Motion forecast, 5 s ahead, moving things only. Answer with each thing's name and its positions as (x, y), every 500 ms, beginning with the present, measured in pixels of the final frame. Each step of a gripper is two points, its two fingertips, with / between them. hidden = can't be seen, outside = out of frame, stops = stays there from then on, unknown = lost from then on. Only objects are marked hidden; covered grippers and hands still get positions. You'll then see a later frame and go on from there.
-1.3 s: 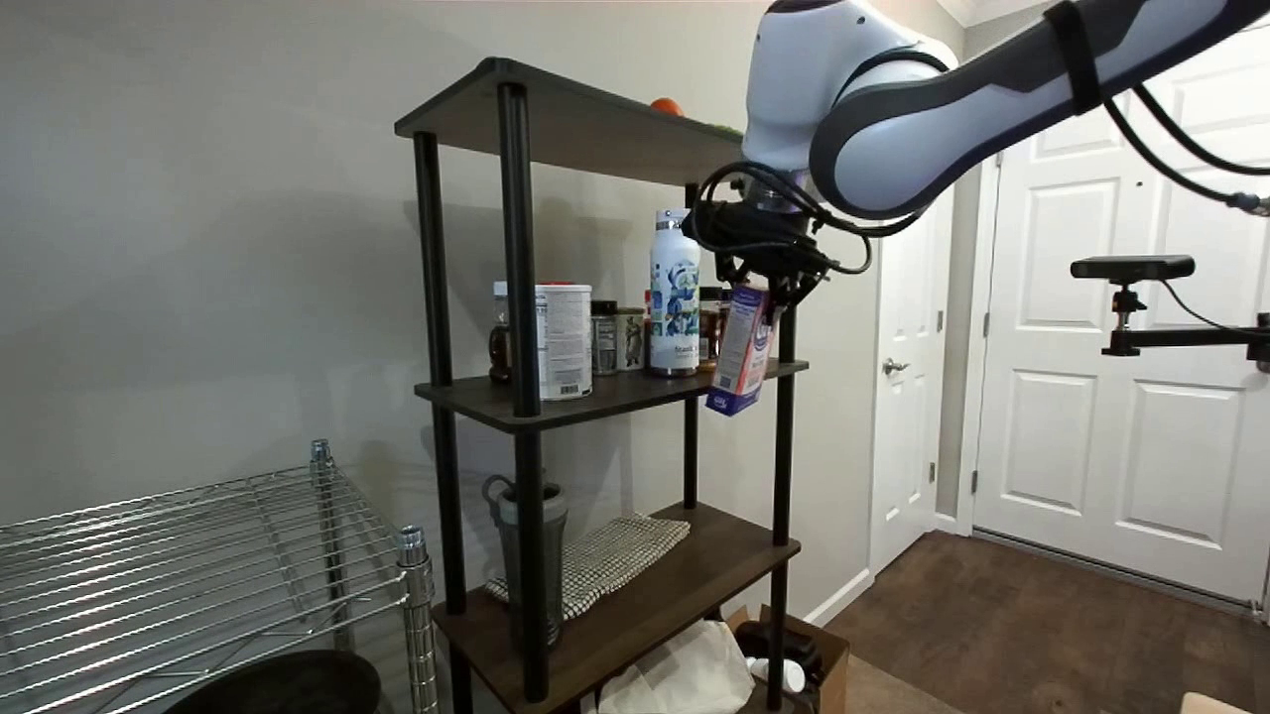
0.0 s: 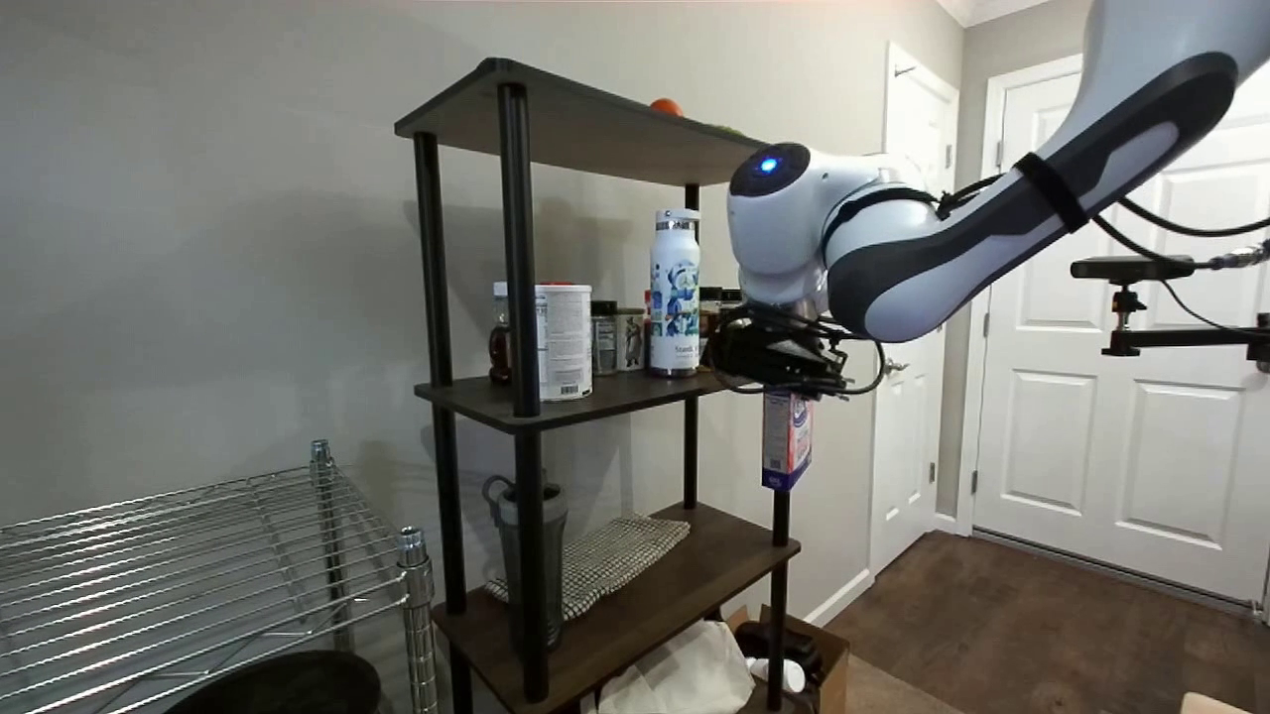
pink and blue sugar carton: (788, 430) (786, 465) (780, 491) (765, 496) (762, 512) (755, 522) (748, 532) (740, 532) (732, 519) stops
gripper: (805, 392)/(782, 385) (799, 431)/(776, 425) (798, 452)/(777, 445) (779, 448)/(759, 441) (780, 486)/(760, 478) (777, 513)/(759, 503) (766, 504)/(749, 494) (758, 508)/(742, 496) (748, 490)/(733, 479) (749, 495)/(734, 484) (751, 505)/(736, 493)

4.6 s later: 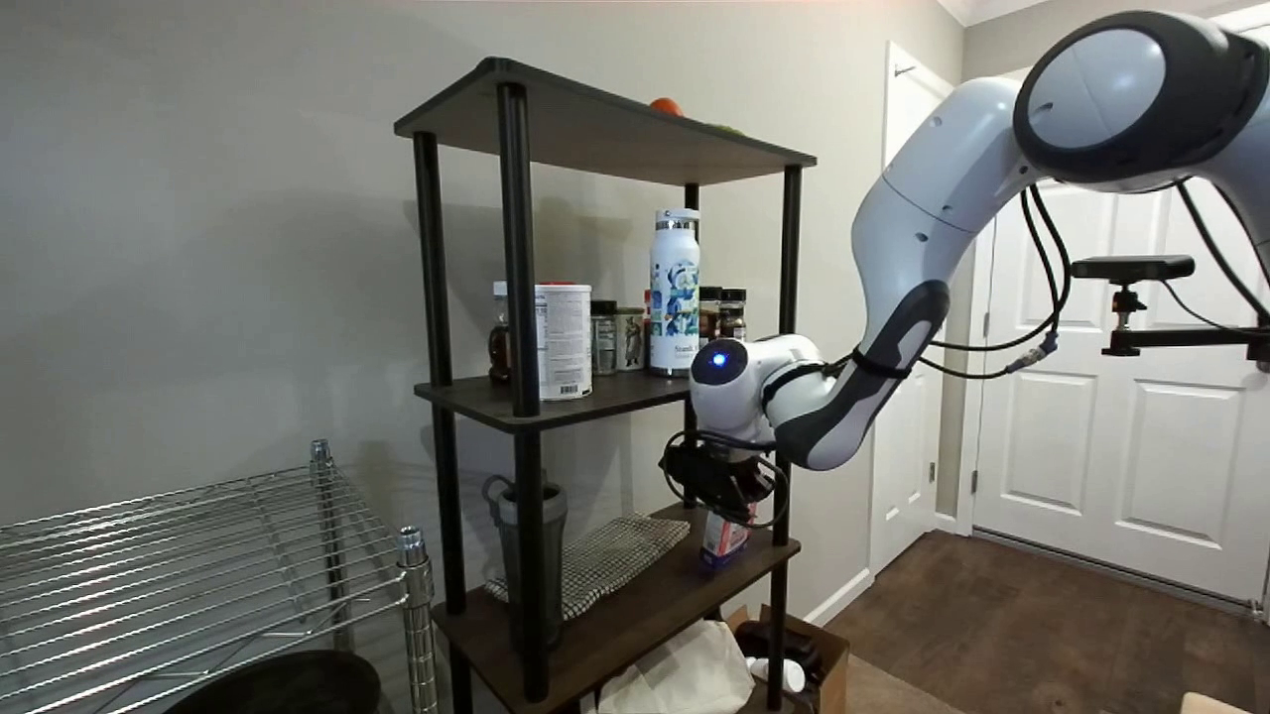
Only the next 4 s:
gripper: (749, 496)/(734, 485) (751, 505)/(736, 493) (754, 489)/(725, 466) (763, 480)/(723, 449) (771, 480)/(730, 448) (805, 524)/(757, 493) (822, 549)/(769, 514) (833, 516)/(781, 472) (832, 495)/(783, 445)

